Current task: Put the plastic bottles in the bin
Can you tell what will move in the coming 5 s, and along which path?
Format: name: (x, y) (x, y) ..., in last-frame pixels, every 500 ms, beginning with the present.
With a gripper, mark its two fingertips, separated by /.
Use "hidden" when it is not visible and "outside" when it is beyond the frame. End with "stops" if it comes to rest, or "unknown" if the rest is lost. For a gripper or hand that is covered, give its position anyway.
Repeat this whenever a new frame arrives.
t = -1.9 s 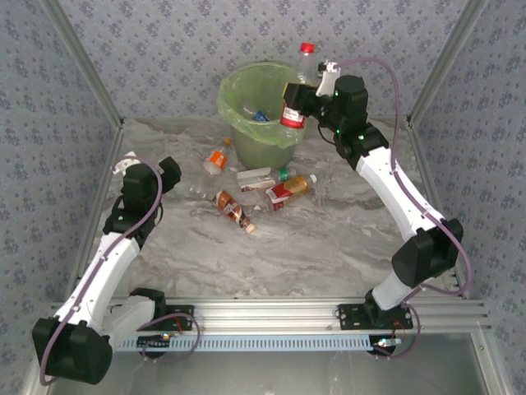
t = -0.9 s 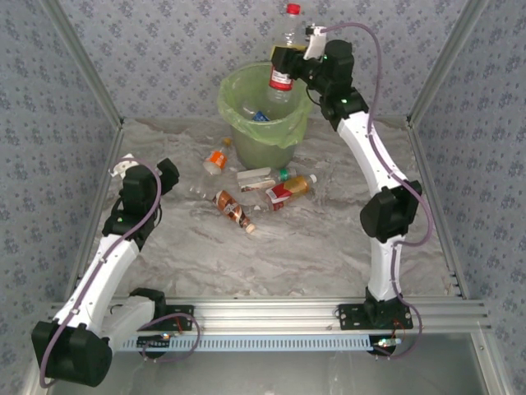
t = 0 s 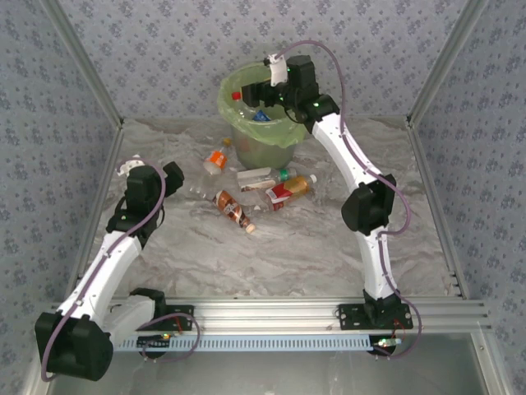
clear bottle with orange cap and label: (211, 170) (211, 170) (211, 170) (211, 170) (211, 170) (211, 170) (211, 170) (202, 167) (192, 159) (206, 133) (233, 99)
robot's left gripper: (145, 184)/(170, 167) (151, 186)/(178, 172) (158, 181)/(184, 169) (167, 177)/(194, 170) (190, 173)/(216, 171) (197, 173)/(222, 174) (201, 174)/(220, 177) (195, 181)/(210, 182) (184, 172)/(201, 170) (184, 133)/(201, 130) (216, 75)/(232, 70)
robot's right gripper: (244, 89)/(265, 83) (259, 99)/(285, 90) (278, 134)/(306, 127) (301, 155)/(330, 153) (309, 157)/(340, 158) (316, 156)/(347, 158) (321, 157)/(352, 160) (315, 154)/(345, 156) (313, 165)/(341, 169) (306, 165)/(332, 168) (309, 170)/(335, 173)

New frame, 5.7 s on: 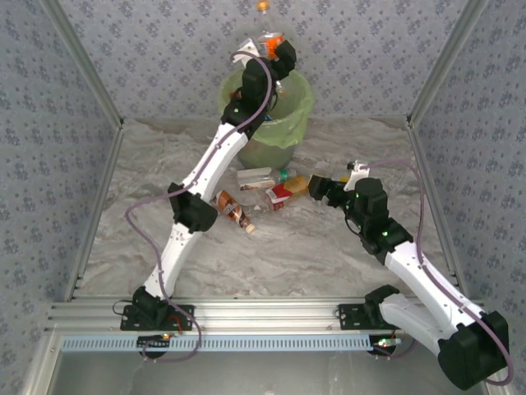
clear bottle with orange cap and label: (272, 51) (265, 114) stops
gold and red bottle with white cap: (288, 192) (288, 192) (288, 192) (289, 192) (290, 193) (291, 193) (297, 194) (303, 194) (306, 172) (308, 136) (304, 105)
robot's left gripper: (260, 60)/(282, 44) (258, 72)/(285, 57) (229, 78)/(251, 61) (194, 109)/(219, 95) (189, 162)/(212, 147) (189, 180)/(211, 165) (189, 187)/(211, 170) (189, 190)/(211, 174) (192, 194)/(215, 180) (197, 188)/(223, 182) (202, 184)/(228, 183)
robot's right gripper: (314, 176)/(340, 180) (316, 181)/(342, 187) (313, 186)/(339, 193) (299, 178)/(323, 188) (280, 178)/(303, 192) (283, 189)/(307, 201) (291, 193)/(315, 198) (294, 197)/(313, 199) (296, 199)/(312, 200) (293, 160)/(311, 160) (301, 126)/(320, 126)

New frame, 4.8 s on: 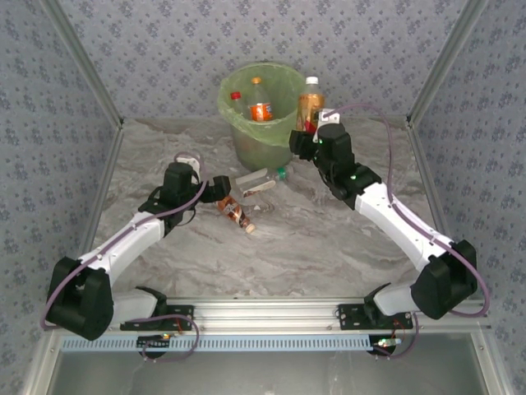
gold and red bottle with white cap: (309, 114) (296, 92) (284, 82) (281, 111) stops
clear square bottle with green neck: (262, 180) (262, 180) (262, 180) (262, 180) (262, 180) (267, 183) (273, 184) (276, 184) (284, 161) (285, 110) (276, 84)
robot's left gripper: (200, 184)/(226, 181) (207, 183)/(233, 188) (219, 177)/(241, 191) (235, 175)/(253, 193) (235, 167)/(253, 184) (256, 182)/(270, 202) (262, 189)/(276, 205) (262, 193)/(273, 204) (268, 179)/(279, 192) (265, 122)/(281, 131) (266, 96)/(283, 98)
robot's right gripper: (297, 132)/(316, 133) (296, 98)/(315, 95) (275, 93)/(302, 88) (290, 111)/(321, 106) (304, 144)/(334, 145) (303, 146)/(332, 147) (304, 151)/(334, 153) (313, 155)/(343, 158) (347, 157)/(373, 172) (345, 160)/(372, 174) (343, 163)/(369, 176)

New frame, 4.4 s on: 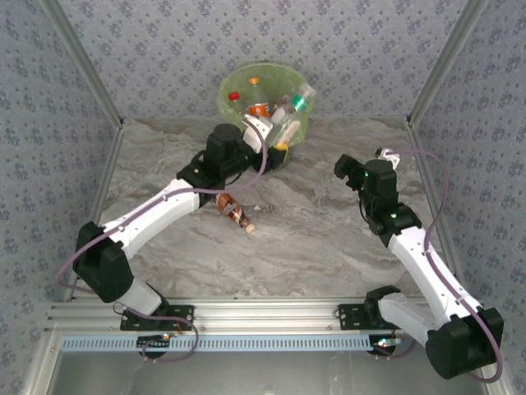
clear square bottle with green neck: (288, 118) (274, 77) (286, 109) stops
brown coffee bottle: (233, 211) (233, 211) (233, 211) (233, 211) (233, 211) (233, 211) (233, 211) (239, 210) (243, 212) (246, 214) (248, 190)
robot's left gripper: (270, 136)/(284, 147) (262, 100)/(279, 102) (265, 84)/(294, 86) (249, 110)/(278, 111) (220, 130)/(251, 128) (197, 179)/(226, 168) (207, 217)/(231, 199) (216, 213)/(238, 196) (223, 206)/(240, 196) (232, 201)/(245, 195) (233, 194)/(246, 189)
robot's right gripper: (346, 159)/(372, 174) (343, 163)/(370, 176) (341, 164)/(368, 177) (342, 166)/(368, 179) (335, 173)/(361, 184) (306, 183)/(333, 181) (292, 188)/(319, 180) (290, 190)/(317, 182) (291, 192)/(319, 183) (293, 190)/(321, 182) (300, 184)/(330, 180)

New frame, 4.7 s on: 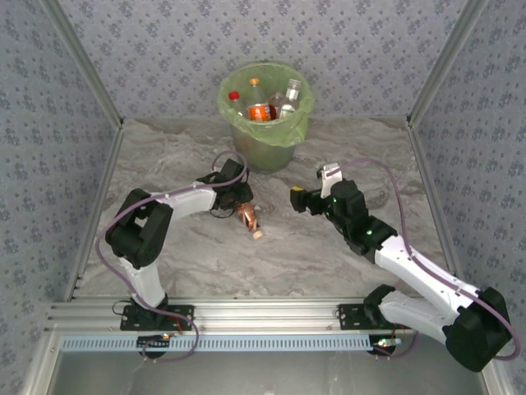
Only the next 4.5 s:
brown coffee bottle: (247, 214) (249, 175) (252, 135) (257, 90) (247, 115) stops
robot's left gripper: (233, 200)/(246, 195) (234, 185)/(247, 181) (235, 130)/(249, 127) (238, 56)/(253, 52) (224, 61)/(252, 55) (201, 78)/(235, 76) (145, 110)/(185, 111) (138, 210)/(168, 204) (146, 198)/(174, 194) (143, 195)/(171, 190)
robot's right gripper: (295, 188)/(324, 181) (304, 184)/(334, 180) (306, 182)/(337, 180) (315, 174)/(346, 175) (325, 171)/(356, 173) (354, 191)/(385, 196) (361, 205)/(390, 211) (349, 199)/(377, 201) (347, 192)/(375, 191) (350, 189)/(377, 190)

